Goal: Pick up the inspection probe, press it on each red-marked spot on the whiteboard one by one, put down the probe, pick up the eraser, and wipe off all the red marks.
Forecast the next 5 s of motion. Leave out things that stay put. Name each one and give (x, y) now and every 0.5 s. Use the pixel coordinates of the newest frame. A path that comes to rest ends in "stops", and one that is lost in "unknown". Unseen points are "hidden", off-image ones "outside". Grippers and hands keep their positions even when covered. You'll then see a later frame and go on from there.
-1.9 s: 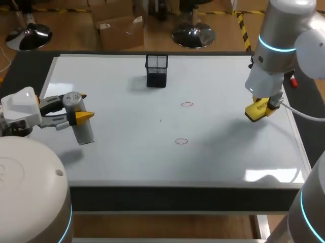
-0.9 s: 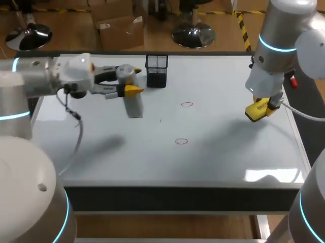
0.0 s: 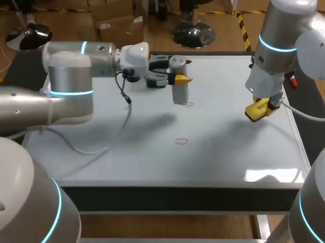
grey inspection probe: (179, 80) (187, 79) (187, 81) (188, 83) (188, 83) (191, 69) (193, 56) (193, 43) (194, 32) stops
yellow whiteboard eraser: (261, 109) (261, 109) (261, 109) (261, 109) (261, 109) (261, 109) (261, 109) (261, 109) (261, 109) (261, 109) (249, 106)
robot's left gripper: (187, 69) (195, 69) (195, 71) (197, 72) (197, 72) (202, 65) (202, 42) (202, 25) (203, 19) stops
robot's right gripper: (263, 108) (263, 108) (263, 108) (263, 108) (263, 108) (263, 108) (263, 108) (263, 108) (263, 108) (263, 108) (256, 104)

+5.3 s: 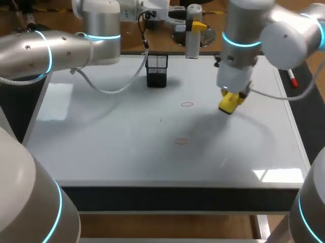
yellow whiteboard eraser: (231, 101) (201, 99) (184, 99) (178, 101) (178, 103) (184, 104) (195, 104) (212, 105) (230, 105) (245, 106) (249, 108)
robot's right gripper: (236, 99) (204, 96) (185, 97) (178, 99) (178, 101) (183, 103) (196, 103) (208, 100) (231, 96) (248, 105) (252, 107)

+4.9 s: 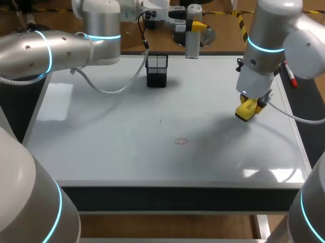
grey inspection probe: (193, 31) (193, 31) (192, 42) (190, 53) (183, 73) (179, 93) (180, 105) (180, 112) (181, 117) stops
robot's left gripper: (202, 18) (202, 18) (203, 23) (200, 41) (192, 60) (188, 82) (189, 95) (189, 102) (191, 107) (191, 110) (191, 110)

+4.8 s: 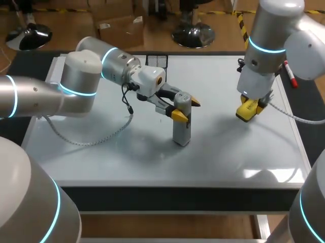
grey inspection probe: (182, 119) (181, 118) (172, 107) (154, 97) (136, 88) (122, 82) (115, 81) stops
yellow whiteboard eraser: (249, 108) (249, 108) (249, 108) (249, 108) (249, 108) (249, 108) (249, 108) (245, 111) (235, 119) (206, 132) (182, 138)
robot's left gripper: (191, 110) (191, 109) (181, 97) (158, 83) (139, 74) (126, 70) (121, 70) stops
robot's right gripper: (252, 107) (252, 107) (252, 107) (252, 107) (252, 107) (252, 107) (252, 107) (252, 107) (237, 117) (207, 130) (181, 137)

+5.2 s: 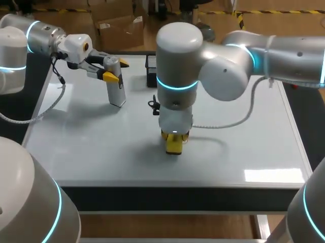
yellow whiteboard eraser: (175, 139) (174, 139) (176, 139) (186, 140) (197, 139) (204, 133) (206, 131) (209, 125) (207, 109) (204, 92) (200, 83)
robot's right gripper: (176, 138) (173, 137) (176, 139) (187, 139) (199, 138) (206, 131) (207, 129) (209, 125) (211, 106) (206, 91) (200, 82)

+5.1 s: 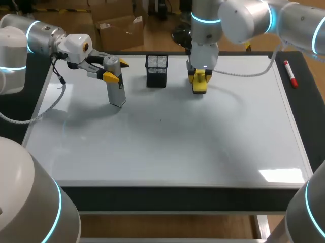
grey inspection probe: (115, 81) (115, 81) (115, 81) (115, 81) (115, 81) (115, 81) (115, 81) (115, 81) (116, 80) (119, 78) (122, 60)
robot's left gripper: (121, 70) (121, 70) (121, 70) (121, 70) (121, 70) (121, 70) (121, 70) (121, 70) (121, 70) (124, 68) (129, 48)
robot's right gripper: (200, 81) (197, 79) (196, 79) (198, 79) (208, 74) (223, 67) (233, 56) (236, 55) stops

